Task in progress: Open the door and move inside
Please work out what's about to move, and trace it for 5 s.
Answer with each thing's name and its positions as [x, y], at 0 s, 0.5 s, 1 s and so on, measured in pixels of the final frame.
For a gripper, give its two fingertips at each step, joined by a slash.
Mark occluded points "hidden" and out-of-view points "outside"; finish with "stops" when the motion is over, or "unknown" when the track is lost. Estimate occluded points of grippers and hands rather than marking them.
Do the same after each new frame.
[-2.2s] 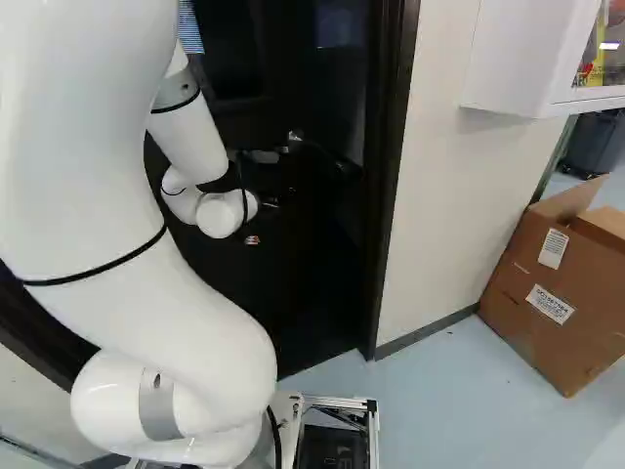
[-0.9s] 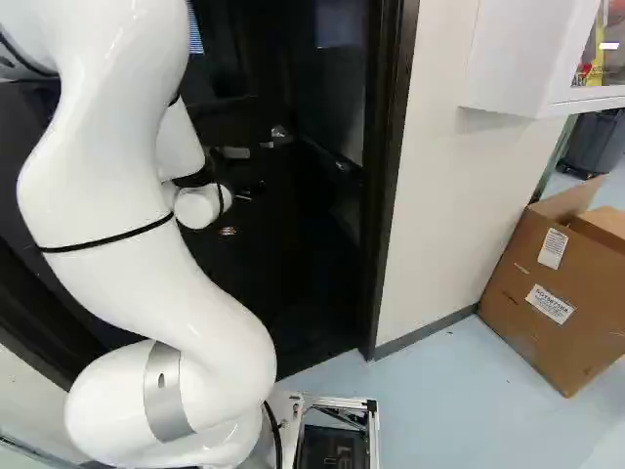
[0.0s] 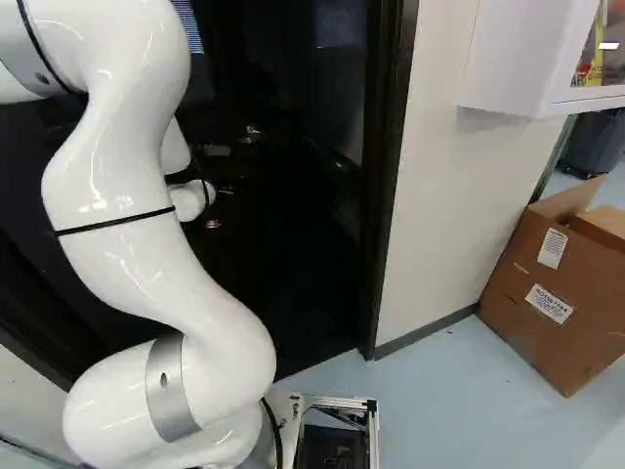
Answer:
dark door with metal handle: [145, 191] [136, 190] [125, 189] [115, 189] [107, 189] [99, 189] [92, 189] [88, 189] [86, 189] stops
black robot gripper: [221, 165]/[230, 165] [209, 163]/[219, 163] [197, 163]/[207, 163] [184, 164]/[194, 164] [171, 165]/[181, 165] [159, 166]/[169, 166] [148, 167]/[158, 167] [158, 168]/[167, 168] [169, 168]/[179, 168] [178, 169]/[188, 169] [187, 171]/[196, 171]

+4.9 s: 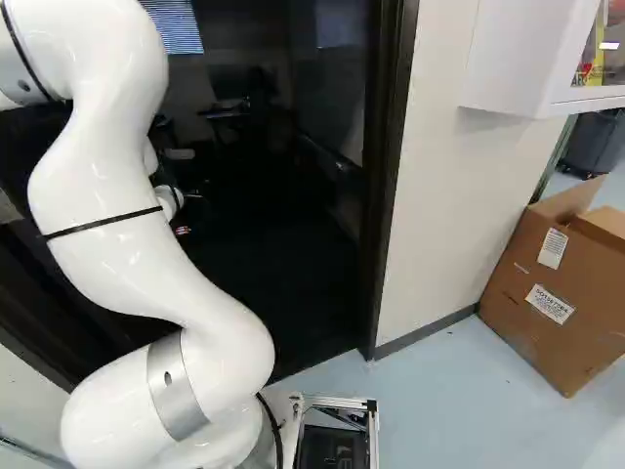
black robot gripper: [185, 170]/[194, 170] [194, 172]/[204, 172] [203, 174]/[213, 174] [212, 177]/[223, 177] [223, 180]/[234, 180] [234, 184]/[246, 184] [247, 187]/[259, 187] [261, 189]/[273, 189] [272, 189]/[285, 189] [283, 190]/[296, 190] [290, 190]/[303, 190]

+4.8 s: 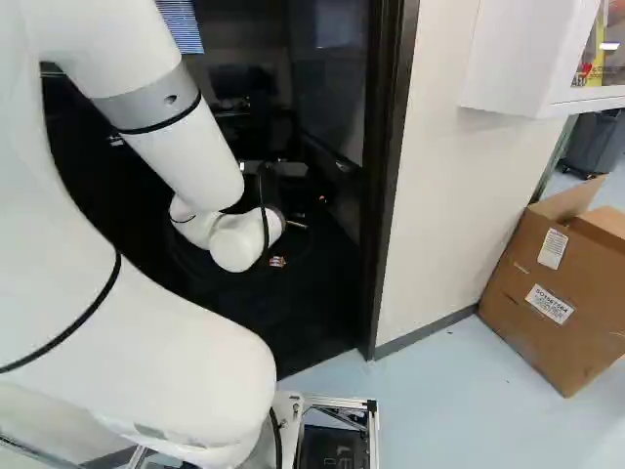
dark door with metal handle: [83, 189] [83, 189] [88, 188] [105, 185] [129, 180] [153, 176] [155, 177] [156, 178] [144, 185] [131, 192] [126, 203]

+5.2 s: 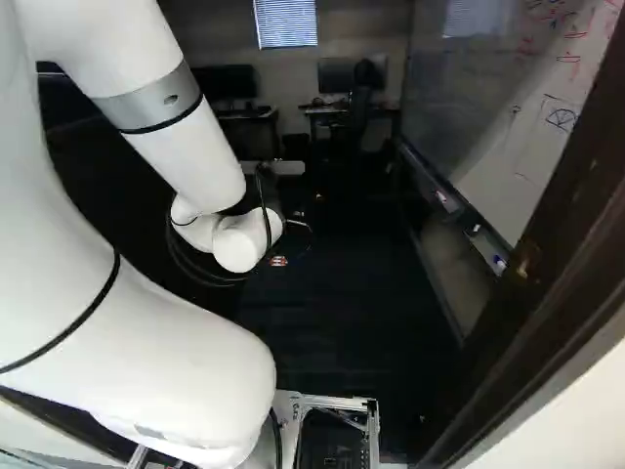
dark door with metal handle: [124, 208] [122, 224] [114, 237] [106, 249] [97, 264] [87, 281] [78, 299] [66, 328] [56, 354] [49, 375] [47, 383]

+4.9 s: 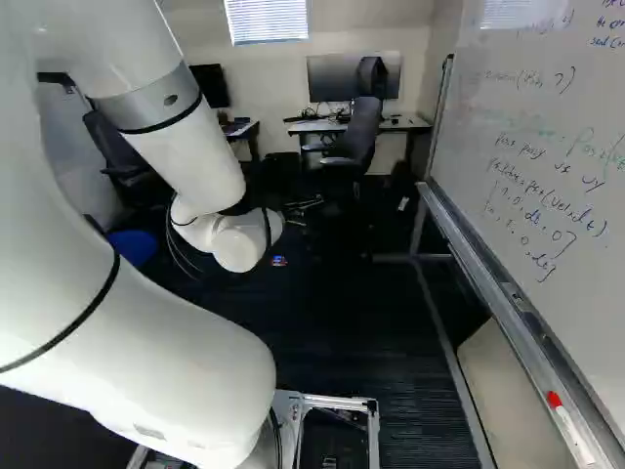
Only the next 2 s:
black robot gripper: [290, 190]/[303, 190] [290, 190]/[303, 190] [289, 191]/[302, 191] [285, 201]/[298, 201] [282, 210]/[295, 210]

